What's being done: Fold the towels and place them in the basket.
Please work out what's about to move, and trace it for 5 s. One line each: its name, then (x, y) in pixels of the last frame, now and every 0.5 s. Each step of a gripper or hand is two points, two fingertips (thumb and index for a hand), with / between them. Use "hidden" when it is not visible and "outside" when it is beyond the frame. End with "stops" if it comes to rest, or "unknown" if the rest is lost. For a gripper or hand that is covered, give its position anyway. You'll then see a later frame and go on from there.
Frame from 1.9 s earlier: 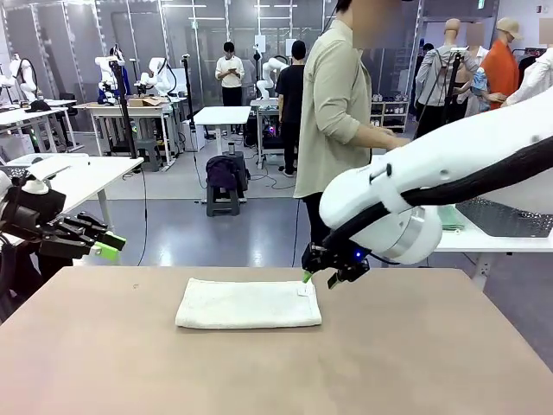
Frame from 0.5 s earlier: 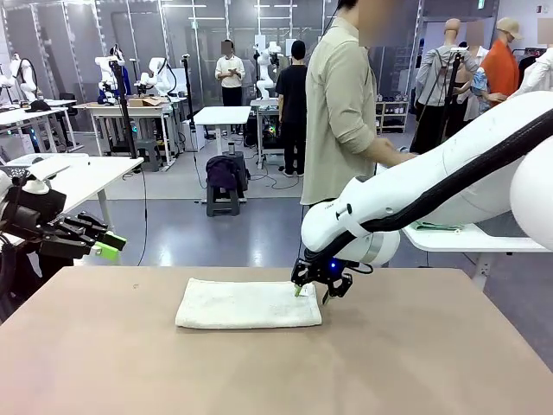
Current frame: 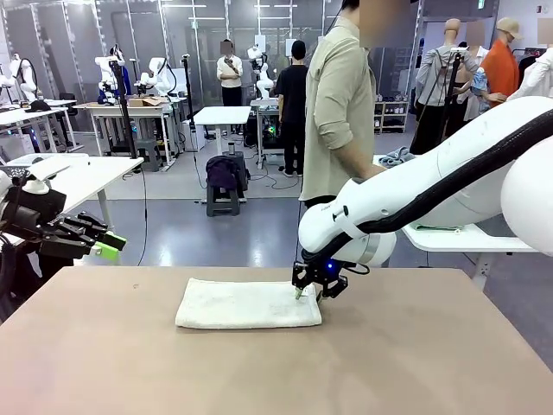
white towel: (249, 304) (250, 304) (265, 304) (283, 303) (274, 304) (260, 304) (254, 304) stops
hand on the left: (391, 179)/(395, 188) (411, 172)/(416, 180) outside outside outside outside outside outside outside (442, 196)/(450, 199) (448, 201)/(457, 206)
robot's right gripper: (312, 304)/(301, 300) (309, 305)/(306, 304) (316, 296)/(314, 295) (341, 284)/(339, 284) (314, 276)/(312, 276) (262, 279)/(260, 279) (242, 283)/(239, 282) (246, 280)/(225, 275) (254, 275)/(228, 269) (306, 266)/(274, 259) (325, 262)/(292, 254)

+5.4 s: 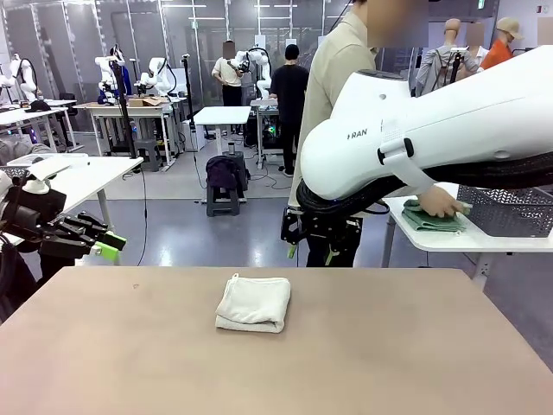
blue towel: hidden hidden hidden hidden hidden hidden (393, 159) (393, 159) (393, 159) (400, 143) (402, 130)
hand on the left: (454, 205)/(462, 212) (435, 214)/(440, 227) outside (359, 220)/(353, 229) outside outside outside outside outside outside outside
hand on the right: outside outside outside outside outside outside outside (383, 150)/(391, 148) (391, 152)/(399, 150) (403, 125)/(409, 123) (409, 100)/(414, 99)
robot's right gripper: (324, 262)/(291, 255) (324, 262)/(291, 255) (324, 262)/(291, 255) (319, 277)/(289, 269) (309, 297)/(282, 287) (300, 304)/(274, 294) (294, 308)/(269, 297) (284, 307)/(271, 302) (279, 306)/(277, 305) stops

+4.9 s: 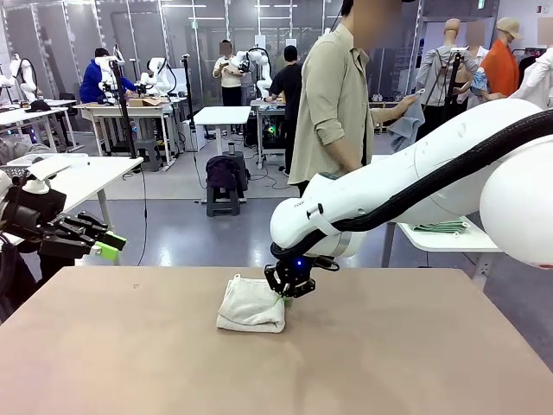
white towel: (252, 305) (270, 306) (334, 296) (397, 286) (439, 284) (448, 295) stops
blue towel: (406, 126) (386, 144) (358, 157) (330, 169) (305, 185) (283, 206) (288, 230) (301, 243) (299, 253) (290, 261) (265, 246)
hand on the left: outside (399, 126)/(401, 133) (366, 138)/(366, 146) (333, 150)/(332, 158) (297, 168)/(296, 177) (258, 195)/(257, 205) (255, 209)/(252, 218) (272, 216)/(269, 224) (269, 222)/(266, 231) (256, 228)/(252, 237) (216, 200)/(213, 211)
hand on the right: (412, 98)/(417, 96) (395, 110)/(402, 112) (359, 117)/(364, 121) (323, 124)/(327, 130) (296, 138)/(300, 145) (282, 163)/(288, 170) (307, 198)/(312, 205) (328, 211)/(330, 217) (331, 222)/(334, 229) (328, 233)/(331, 241) (316, 210)/(318, 220)
robot's right gripper: (279, 305)/(277, 305) (294, 300)/(292, 300) (379, 273)/(377, 273) (438, 264)/(436, 263) (464, 267)/(454, 266) (474, 265)/(449, 264) (491, 236)/(456, 236) (517, 217)/(470, 212) (526, 224)/(478, 219) stops

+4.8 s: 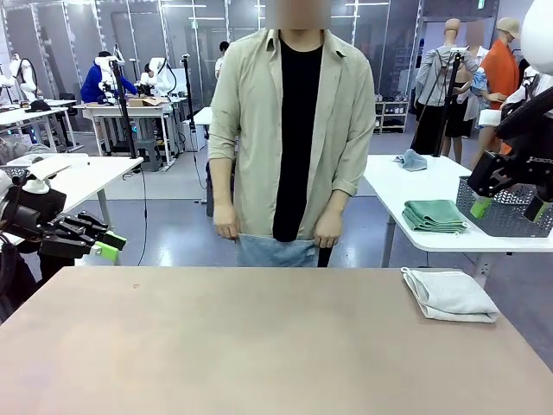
blue towel: (277, 265) (246, 217) (242, 296) (244, 360) (244, 352) (244, 344) stops
hand on the left: (238, 229)/(234, 239) (184, 157)/(181, 169) (183, 234)/(180, 246) (191, 293)/(188, 307) (195, 273)/(191, 289) (200, 252)/(194, 270) (242, 259)/(236, 270) (218, 262)/(213, 273) (285, 247)/(280, 259) (336, 211)/(332, 222) (331, 214)/(327, 224)
hand on the right: (316, 238)/(320, 246) (316, 169)/(316, 181) (315, 241)/(317, 253) (318, 295)/(324, 307) (329, 271)/(338, 282) (340, 246)/(353, 257) (326, 225)/(335, 237) (326, 211)/(332, 222) (326, 197)/(328, 206) outside outside
robot's left gripper: (116, 255)/(124, 245) (116, 255)/(124, 245) (116, 255)/(124, 245) (116, 255)/(124, 245) (116, 255)/(124, 245) (116, 255)/(124, 245) (147, 250)/(153, 238) (165, 284)/(172, 256) (161, 294)/(167, 262) (152, 291)/(163, 259) (146, 298)/(158, 267)
robot's right gripper: (527, 222)/(478, 216) (527, 222)/(478, 216) (527, 222)/(478, 216) (527, 222)/(478, 216) (527, 222)/(478, 216) (527, 221)/(479, 217) (490, 196)/(451, 212) (417, 210)/(402, 235) (363, 234)/(368, 261) (352, 248)/(360, 275) (350, 253)/(358, 281)

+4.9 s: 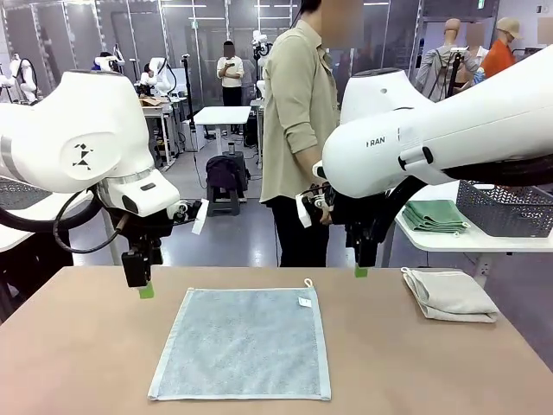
blue towel: hidden hidden (394, 164) (383, 175) (384, 175) (385, 175) (392, 172) (408, 168) (418, 180) (420, 187) (411, 186)
hand on the left: (331, 214)/(327, 224) outside outside (394, 156)/(392, 166) (402, 156)/(399, 165) (409, 156)/(406, 165) (425, 148)/(422, 158) (443, 139)/(441, 150) (426, 166)/(423, 176) (417, 182)/(414, 191) (420, 180)/(417, 189)
hand on the right: outside outside (389, 138)/(391, 145) (380, 137)/(386, 143) (382, 134)/(389, 141) (385, 132)/(392, 139) (396, 127)/(403, 133) (415, 119)/(423, 124) outside outside outside
robot's left gripper: (148, 295)/(159, 264) (139, 327)/(152, 295) (130, 368)/(146, 331) (133, 397)/(151, 356) (134, 399)/(152, 359) (137, 407)/(156, 366) (149, 413)/(167, 372) (156, 412)/(173, 371) (159, 412)/(175, 371) (165, 404)/(174, 380) (173, 388)/(173, 387)
robot's right gripper: (352, 248)/(360, 276) (324, 310)/(334, 344) (321, 347)/(329, 387) (317, 356)/(323, 396) (318, 356)/(323, 396) (317, 369)/(319, 410) (318, 373)/(316, 413) (319, 375)/outside (327, 375)/(325, 413) (326, 386)/(325, 408) (323, 393)/(323, 393)

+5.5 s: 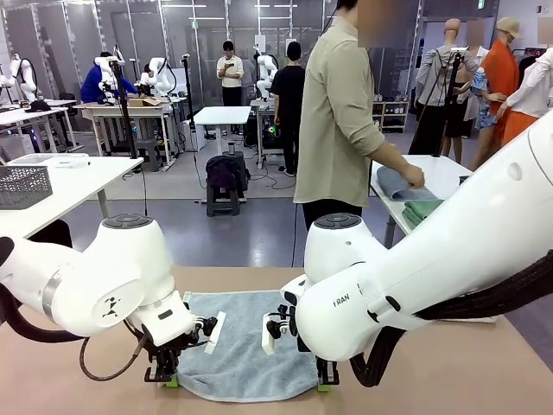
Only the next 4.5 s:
blue towel: (246, 344) (245, 342) (246, 329) (245, 317) (244, 310) (245, 311) (245, 311) (245, 308) stops
hand on the left: (423, 178)/(421, 187) (440, 178)/(438, 187) (443, 177)/(446, 186) outside outside outside outside (361, 221)/(353, 230) outside outside
robot's left gripper: (173, 387)/(174, 385) (174, 369)/(174, 367) (177, 339)/(178, 337) (181, 290)/(182, 289) (185, 282)/(185, 281) (186, 283)/(186, 283) (190, 286)/(190, 286) (195, 283)/(196, 283) (194, 286)/(195, 284) (192, 286)/(199, 273)
robot's right gripper: (322, 391)/(322, 394) (314, 372)/(315, 375) (312, 336)/(312, 339) (310, 293)/(311, 295) (305, 283)/(305, 285) (309, 289)/(309, 291) (308, 290)/(308, 292) (309, 288)/(309, 290) (310, 288)/(310, 291) (310, 277)/(310, 290)

